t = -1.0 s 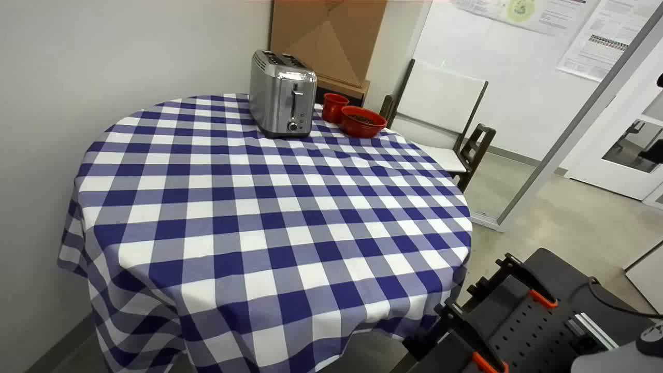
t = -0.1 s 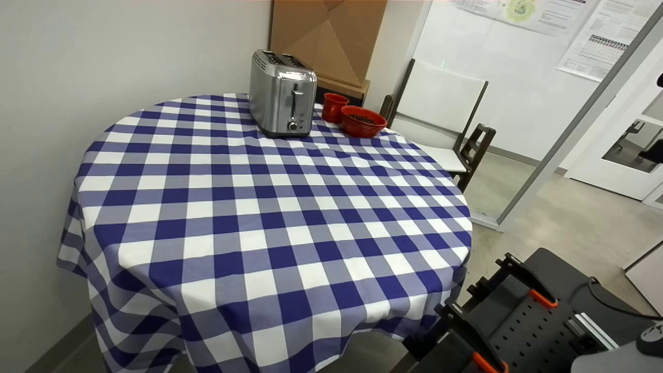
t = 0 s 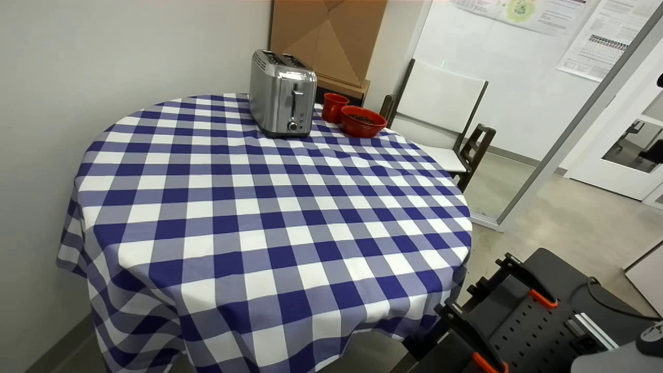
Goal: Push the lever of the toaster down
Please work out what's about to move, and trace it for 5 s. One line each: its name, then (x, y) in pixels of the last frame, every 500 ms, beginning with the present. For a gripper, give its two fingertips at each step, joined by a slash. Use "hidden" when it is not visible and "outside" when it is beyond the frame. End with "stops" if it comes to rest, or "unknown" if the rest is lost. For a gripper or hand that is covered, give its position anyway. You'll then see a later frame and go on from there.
toaster lever: (297, 93) (297, 93) (297, 93) (297, 93) (297, 93) (297, 93) (297, 95) (297, 103) (295, 113) stops
gripper: outside outside (361, 3)/outside (326, 22)/(317, 21) (313, 49)/(313, 49) (302, 67)/(301, 67) (299, 83)/(299, 83) (297, 97)/(297, 97) (299, 114)/(299, 114) (301, 114)/(299, 114) (318, 97)/(297, 96)

